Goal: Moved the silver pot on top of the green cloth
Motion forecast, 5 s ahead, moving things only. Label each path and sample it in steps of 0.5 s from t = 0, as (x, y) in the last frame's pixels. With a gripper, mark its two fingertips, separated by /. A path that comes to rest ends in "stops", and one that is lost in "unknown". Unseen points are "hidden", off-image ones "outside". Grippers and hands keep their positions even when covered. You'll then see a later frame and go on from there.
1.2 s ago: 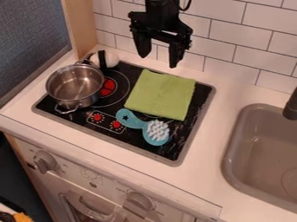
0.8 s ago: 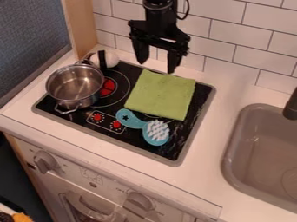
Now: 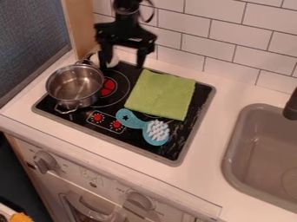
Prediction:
silver pot: (75, 87) (75, 87) (76, 86) (76, 86) (76, 85) (74, 81) (73, 78) (109, 75) (135, 81) (154, 87) (155, 88)
black robot gripper: (107, 64)/(139, 69) (91, 79)/(123, 81) (94, 84)/(116, 85) (97, 89)/(109, 90) (98, 90)/(105, 91) (99, 86)/(105, 87) (99, 82)/(105, 83) (134, 81)/(140, 83) (158, 91)/(164, 93) (173, 99)/(182, 104) (169, 101)/(191, 110)

